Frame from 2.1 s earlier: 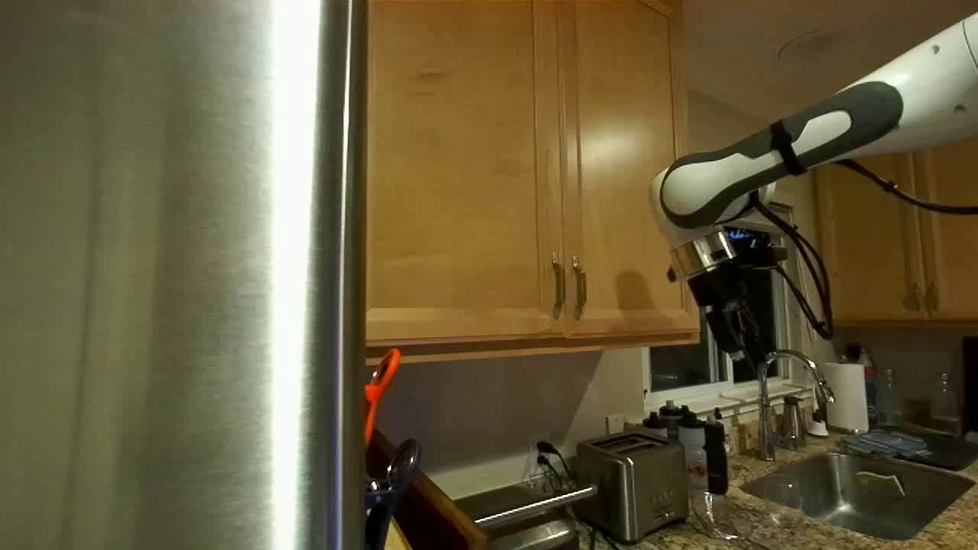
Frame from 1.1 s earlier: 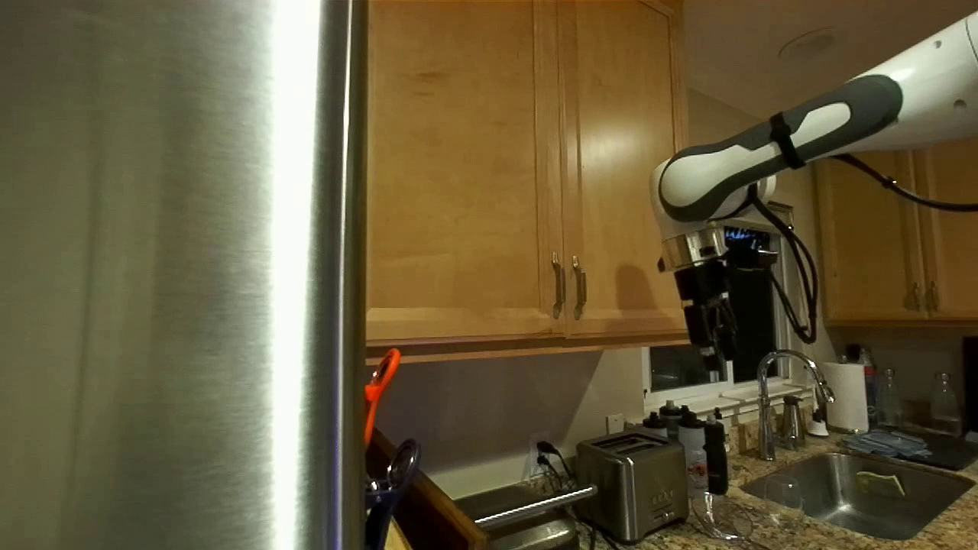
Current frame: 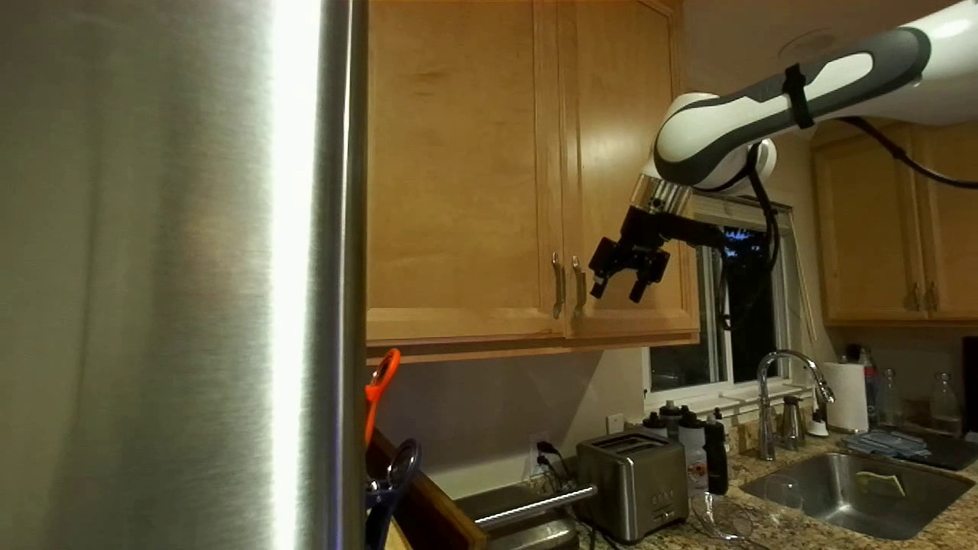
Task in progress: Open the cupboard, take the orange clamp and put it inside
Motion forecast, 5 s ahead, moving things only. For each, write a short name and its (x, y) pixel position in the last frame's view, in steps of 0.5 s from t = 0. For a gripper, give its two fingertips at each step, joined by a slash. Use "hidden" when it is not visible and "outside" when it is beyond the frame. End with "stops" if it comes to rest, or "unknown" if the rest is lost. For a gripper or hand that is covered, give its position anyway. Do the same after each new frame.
gripper: (634, 301)/(599, 297) (630, 301)/(595, 298) (618, 290)/(584, 286) (607, 293)/(582, 290) (590, 293)/(582, 291) (589, 293)/(582, 292) (593, 298)/(573, 296) (586, 296)/(571, 295) (583, 296)/(577, 296) (585, 296)/(578, 295) (611, 295)/(605, 294)

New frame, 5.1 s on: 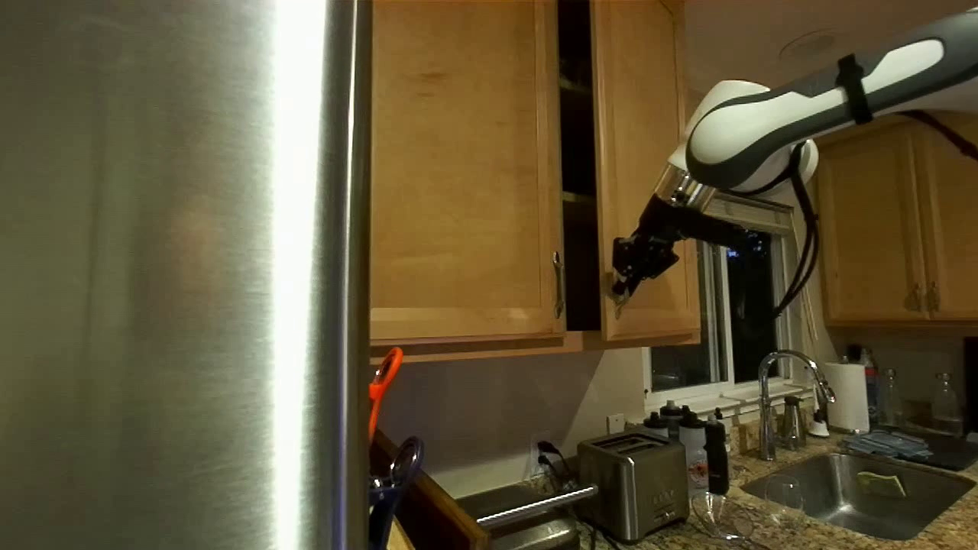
wooden cupboard door with metal handle: (645, 168) (669, 168) (672, 168) (672, 168) (672, 168) (685, 168) (698, 168) (690, 168) (664, 168) (659, 168) (655, 168)
gripper: (625, 294)/(619, 293) (682, 295)/(675, 294) (684, 299)/(676, 298) (684, 299)/(676, 298) (685, 299)/(674, 296) (695, 299)/(687, 298) (735, 296)/(729, 295) (760, 302)/(735, 302) (755, 288)/(704, 292) (704, 287)/(648, 293) (680, 276)/(625, 282)

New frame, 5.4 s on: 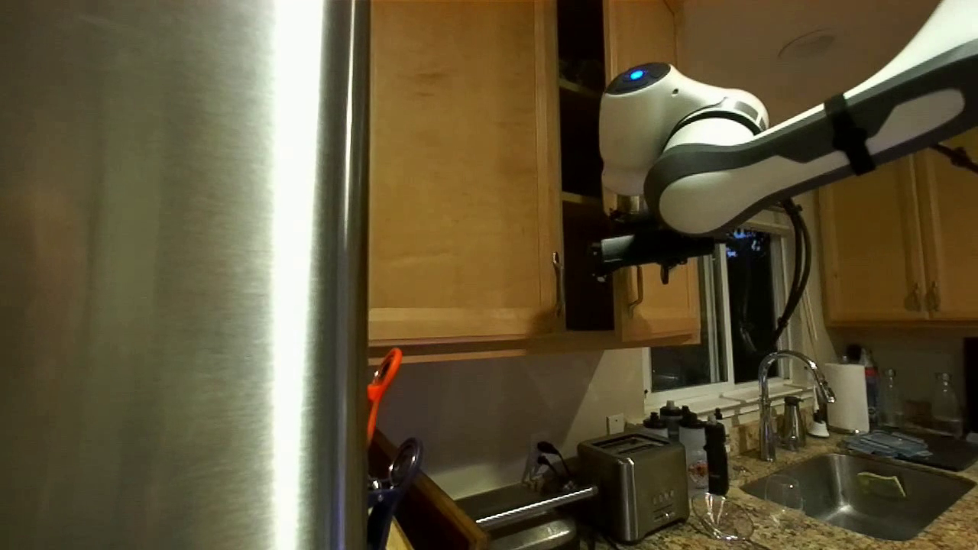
wooden cupboard door with metal handle: (651, 168) (648, 168) (648, 168) (666, 168) (710, 167) (763, 167) (799, 167) (805, 166) stops
gripper: (661, 279)/(609, 286) (637, 287)/(589, 294) (650, 287)/(602, 295) (685, 299)/(635, 309) (789, 292)/(728, 308) (875, 287)/(805, 306) (865, 289)/(796, 307) (784, 312)/(727, 322) (727, 343)/(684, 353) (720, 344)/(681, 355) (685, 344)/(662, 356)

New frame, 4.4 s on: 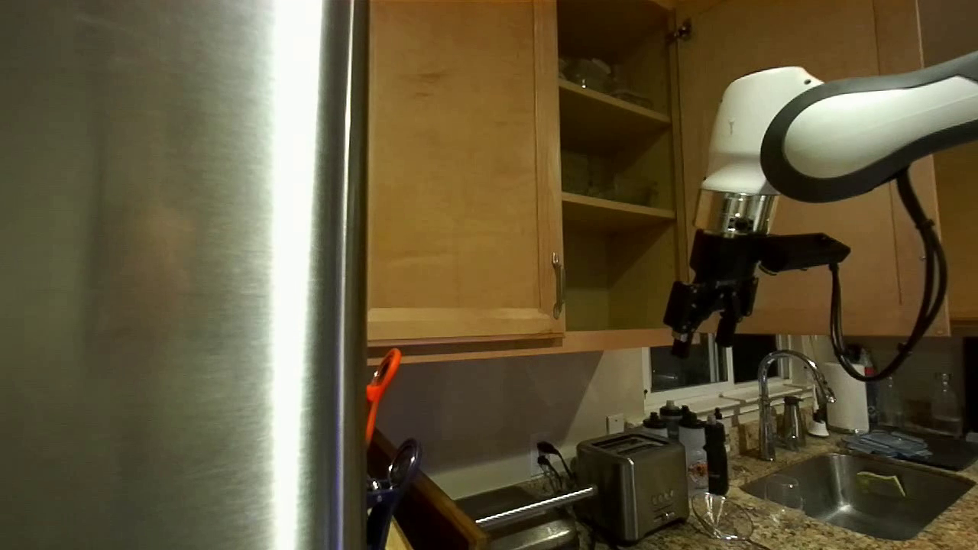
orange clamp: (377, 393) (377, 393) (377, 393) (377, 393) (377, 393) (377, 393) (377, 393) (377, 393) (377, 393) (378, 402) (379, 414)
gripper: (720, 344)/(681, 355) (694, 347)/(667, 358) (633, 331)/(626, 344) (546, 350)/(559, 366) (535, 348)/(561, 365) (505, 341)/(559, 365) (438, 340)/(522, 369) (374, 338)/(477, 374) (369, 354)/(457, 384) (361, 350)/(475, 386) (375, 370)/(443, 392)

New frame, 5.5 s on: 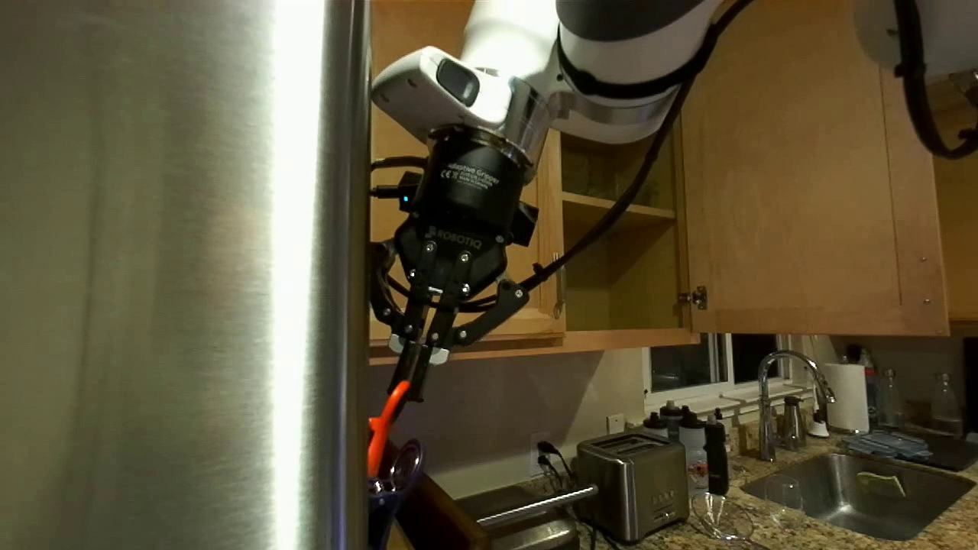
orange clamp: (381, 428) (376, 431) (402, 379) (430, 323) (464, 285) (516, 292) (554, 295) (575, 291) (581, 290) (599, 285) (608, 288)
gripper: (395, 393)/(404, 396) (388, 398)/(396, 401) (391, 304)/(397, 307) (430, 248)/(435, 251) (491, 265)/(494, 267) (542, 276)/(543, 277) (574, 279)/(575, 279) (594, 275)/(593, 276) (594, 277)/(593, 277) (617, 268)/(615, 269) (619, 276)/(617, 277)

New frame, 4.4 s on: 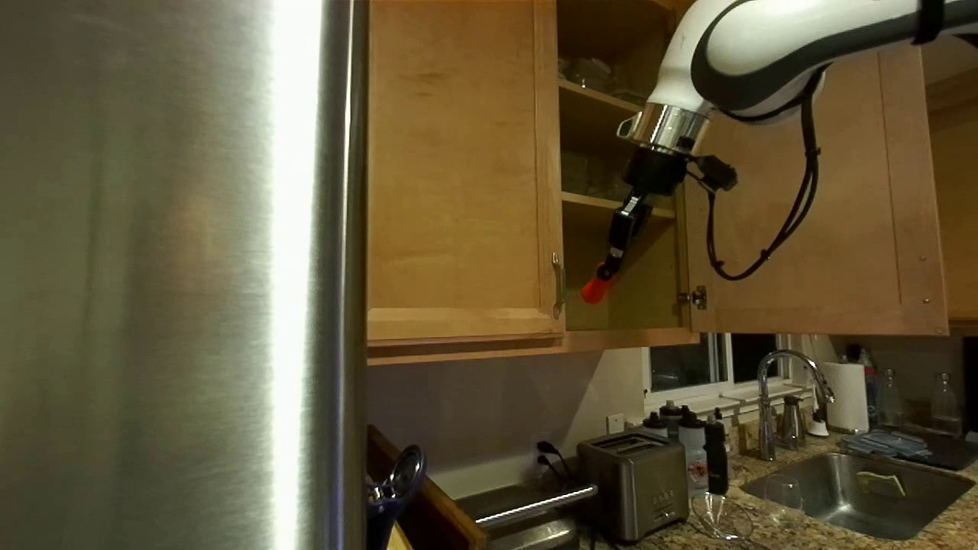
orange clamp: (597, 284) (607, 288) (601, 295) (589, 305) (579, 311) (581, 310) (579, 318) stops
gripper: (612, 270)/(611, 271) (620, 273)/(618, 273) (610, 286)/(608, 286) (592, 296)/(590, 296) (583, 303)/(581, 303) (586, 302)/(584, 302) (585, 298)/(583, 298) (588, 297)/(579, 297) (596, 293)/(572, 294) (625, 273)/(594, 276) (659, 289)/(631, 293)

